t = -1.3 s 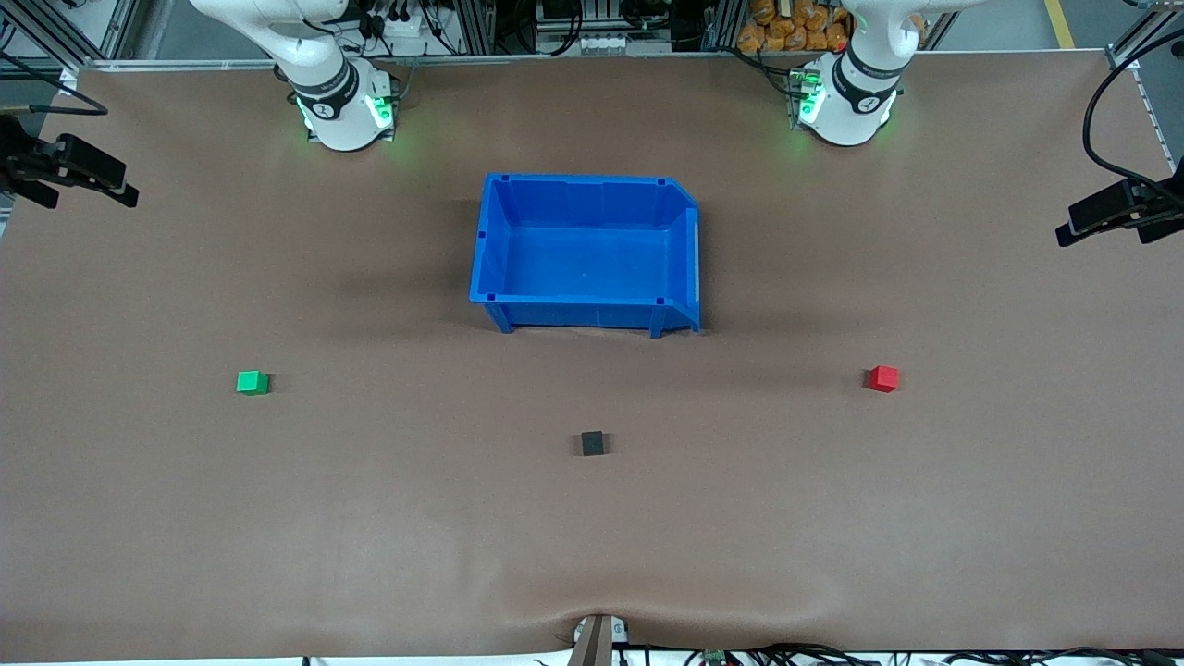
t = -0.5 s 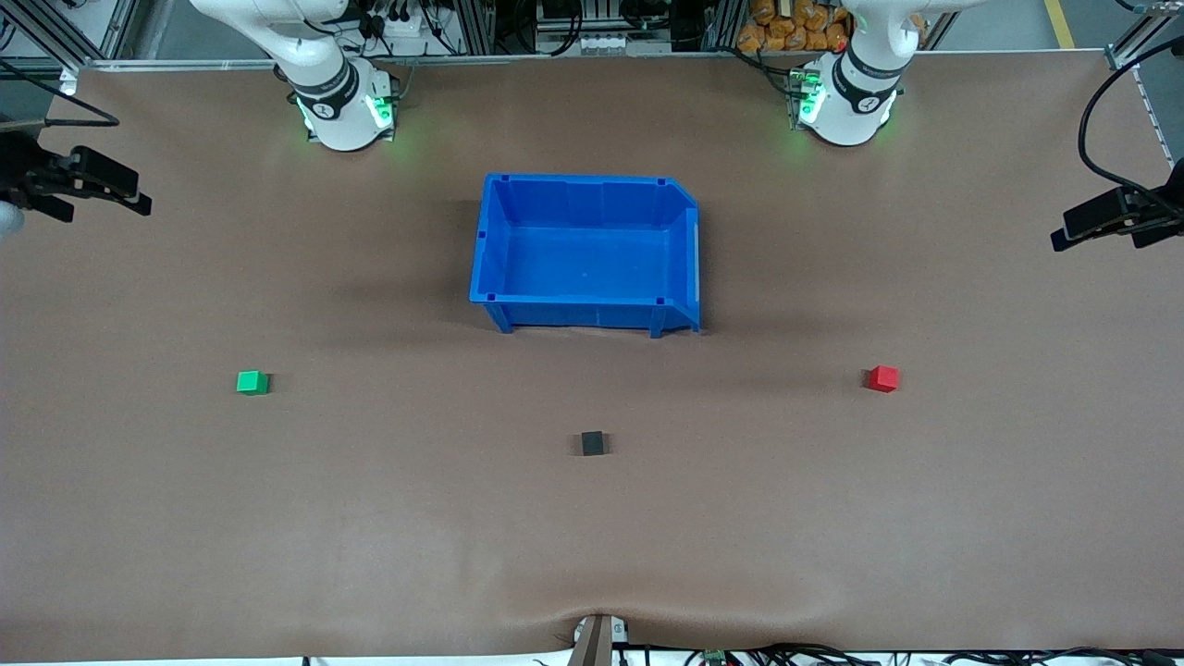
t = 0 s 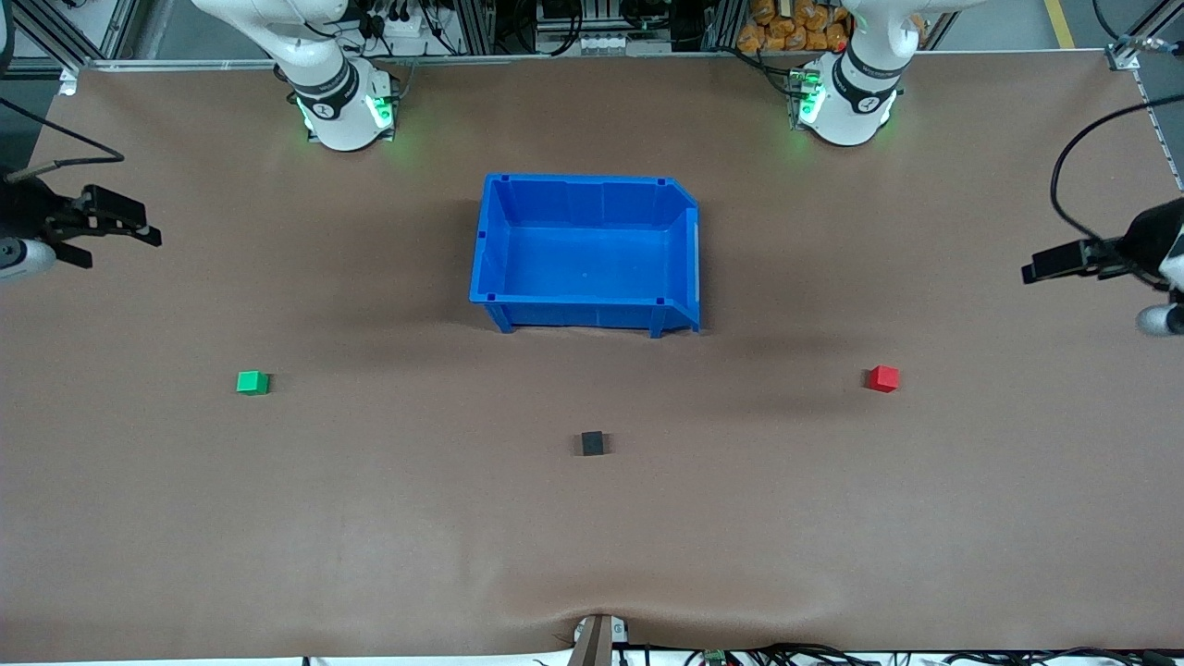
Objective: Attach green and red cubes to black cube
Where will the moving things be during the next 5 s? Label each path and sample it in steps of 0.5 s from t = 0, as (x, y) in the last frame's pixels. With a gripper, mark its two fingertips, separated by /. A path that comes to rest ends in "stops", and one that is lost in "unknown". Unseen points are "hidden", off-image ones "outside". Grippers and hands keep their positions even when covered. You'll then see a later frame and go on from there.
green cube: (252, 383) (252, 383) (252, 383) (252, 383) (252, 383) (252, 383) (252, 383) (251, 385) (244, 404) (233, 440) (246, 451)
red cube: (882, 379) (882, 379) (882, 379) (882, 379) (882, 379) (882, 379) (882, 379) (882, 379) (878, 383) (869, 393) (847, 415)
robot's left gripper: (1031, 279)/(1101, 274) (995, 320)/(1057, 315) (949, 360)/(1008, 358) (908, 383)/(965, 385) (881, 384)/(934, 388) (866, 383)/(914, 387) (865, 381)/(903, 384) (868, 384)/(897, 387) (873, 385)/(894, 387) (864, 401)/(884, 399) (842, 424)/(860, 415)
robot's right gripper: (93, 258)/(157, 238) (115, 307)/(164, 270) (160, 359)/(197, 321) (175, 362)/(218, 345) (185, 370)/(235, 369) (207, 376)/(255, 373) (220, 377)/(267, 372) (239, 376)/(260, 374) (224, 397)/(243, 388) (217, 443)/(233, 424) (239, 460)/(247, 437)

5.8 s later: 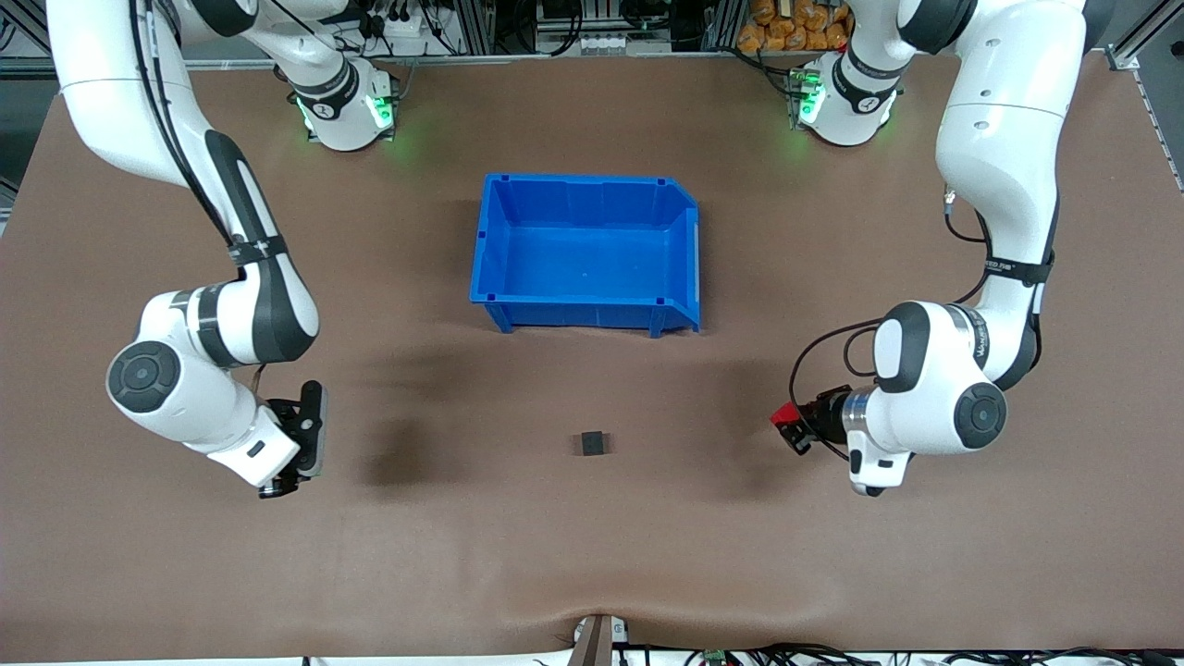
green cube: hidden hidden (416, 453) (427, 454) (450, 452) (473, 450) (498, 450) (513, 453) (529, 456) stops
red cube: (786, 420) (738, 430) (689, 441) (654, 444) (635, 439) (616, 433) (614, 431) (619, 435) (623, 438) (623, 446) (614, 445)
robot's left gripper: (783, 428)/(797, 414) (746, 453)/(751, 432) (681, 456)/(680, 435) (651, 452)/(649, 431) (628, 449)/(626, 429) (617, 442)/(616, 422) (615, 441)/(615, 421) (616, 442)/(617, 423) (621, 446)/(620, 426) (627, 458)/(625, 438) (613, 454)/(611, 434)
robot's right gripper: (303, 473)/(304, 450) (348, 474)/(344, 452) (398, 463)/(390, 443) (425, 463)/(417, 444) (442, 457)/(434, 438) (470, 457)/(462, 436) (496, 457)/(492, 436) (517, 463)/(513, 442) (525, 466)/(523, 445) stops

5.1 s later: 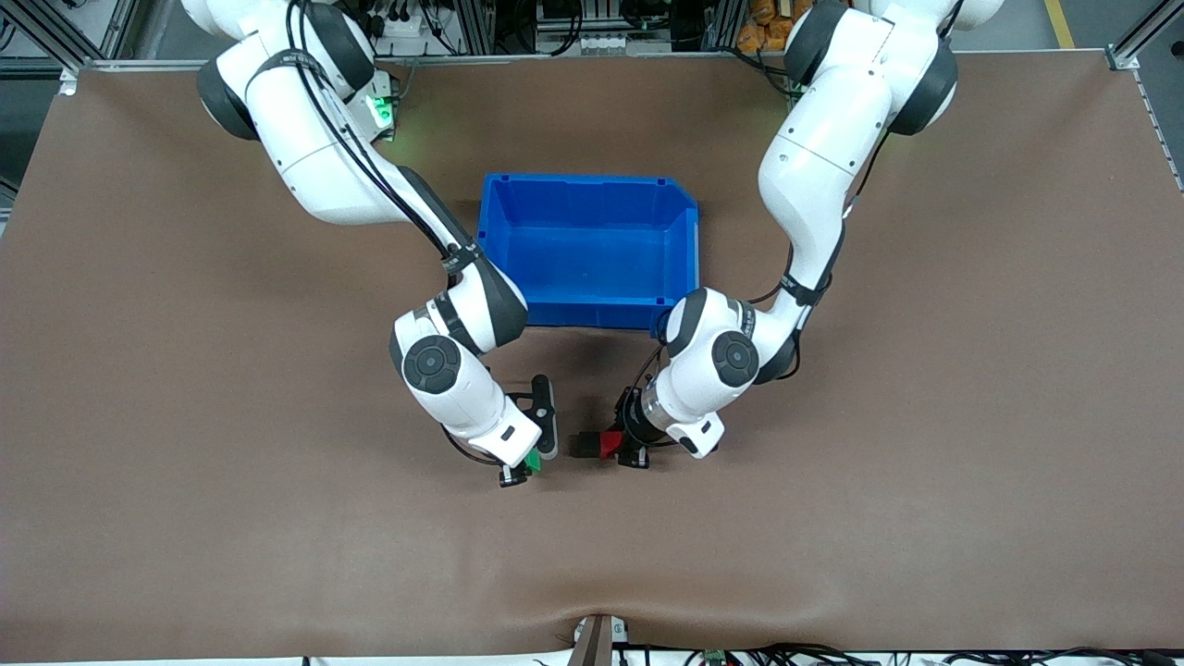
green cube: (531, 461) (540, 456) (554, 450) (562, 452) stops
robot's left gripper: (611, 453)/(610, 432) (610, 450)/(609, 429) (622, 452)/(626, 404) (681, 469)/(690, 417) (731, 464)/(749, 412) (808, 450)/(843, 404) (890, 430)/(942, 396) (979, 366)/(1046, 341) (1032, 292)/(1106, 273) (1056, 246)/(1132, 231) (1070, 249)/(1151, 237)
robot's right gripper: (525, 469)/(523, 448) (529, 466)/(529, 445) (541, 453)/(544, 432) (556, 461)/(556, 441) (562, 461)/(561, 441) (563, 462)/(562, 427) (540, 468)/(543, 419) (403, 496)/(431, 440) (227, 438)/(288, 388) (98, 300)/(177, 277) (54, 217)/(131, 215)

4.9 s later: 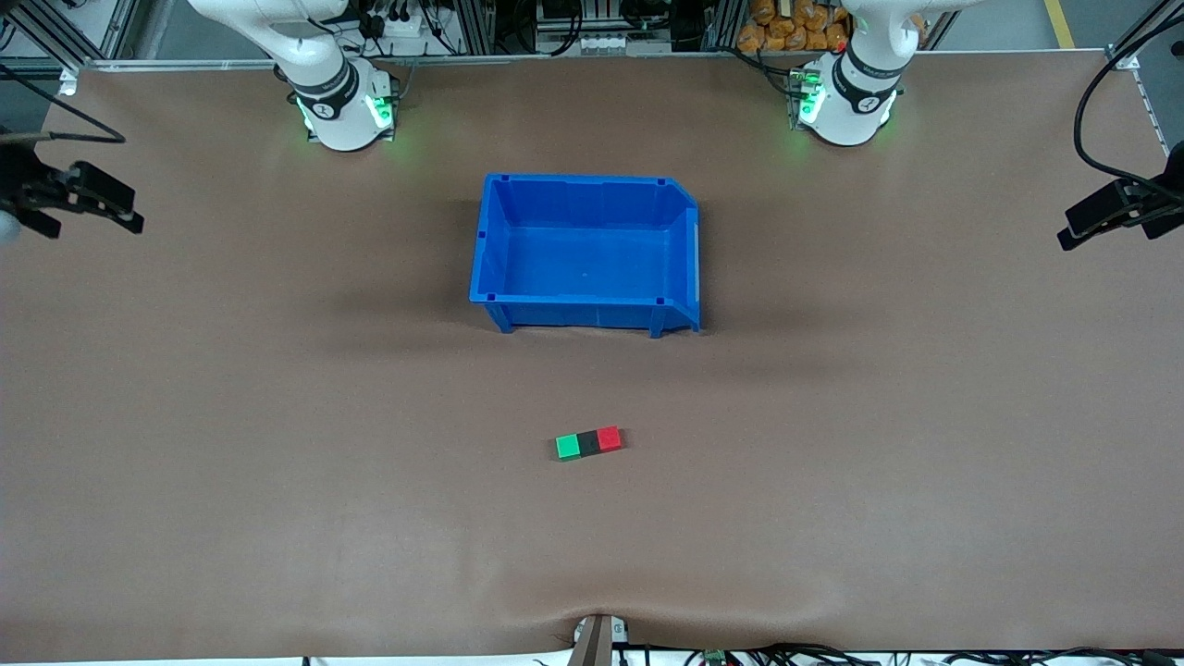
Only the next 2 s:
robot's right gripper: (61, 229)/(139, 225) (44, 212)/(120, 214) (46, 215)/(123, 216) stops

